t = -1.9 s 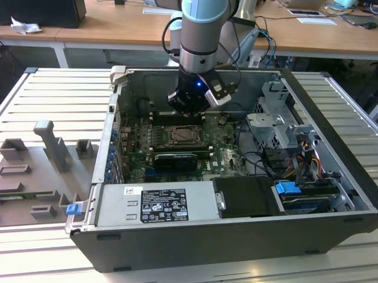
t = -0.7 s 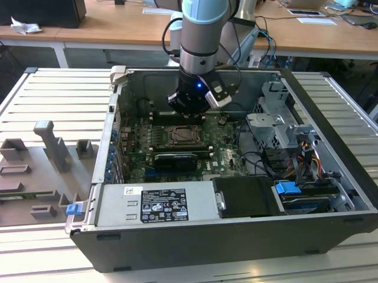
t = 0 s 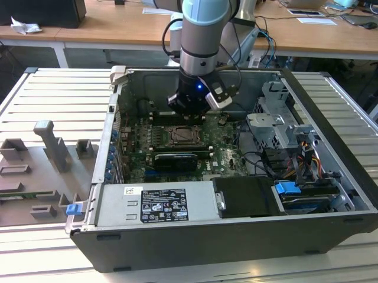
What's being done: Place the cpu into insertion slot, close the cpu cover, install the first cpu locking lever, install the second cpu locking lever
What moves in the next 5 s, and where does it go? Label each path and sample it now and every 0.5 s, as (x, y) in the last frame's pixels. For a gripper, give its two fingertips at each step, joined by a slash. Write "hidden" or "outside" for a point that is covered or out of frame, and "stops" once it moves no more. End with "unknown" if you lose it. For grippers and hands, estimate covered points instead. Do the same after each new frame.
gripper: (190, 126)/(190, 126) (191, 127)/(190, 127) (191, 125)/(191, 125) (192, 118)/(191, 118) (193, 123)/(192, 123) (193, 128)/(193, 128) (194, 136)/(194, 136) (191, 139)/(191, 139) (180, 141)/(180, 141) stops

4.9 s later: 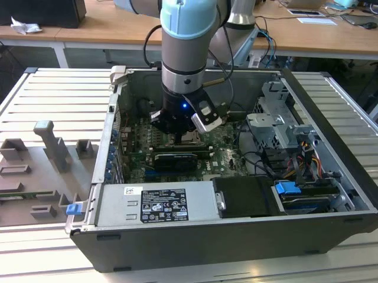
gripper: (178, 143)/(178, 143) (177, 143)/(176, 143) (176, 144)/(176, 144) (174, 145)/(174, 145) (173, 143)/(173, 143) (172, 144)/(172, 144) (171, 146)/(171, 146) stops

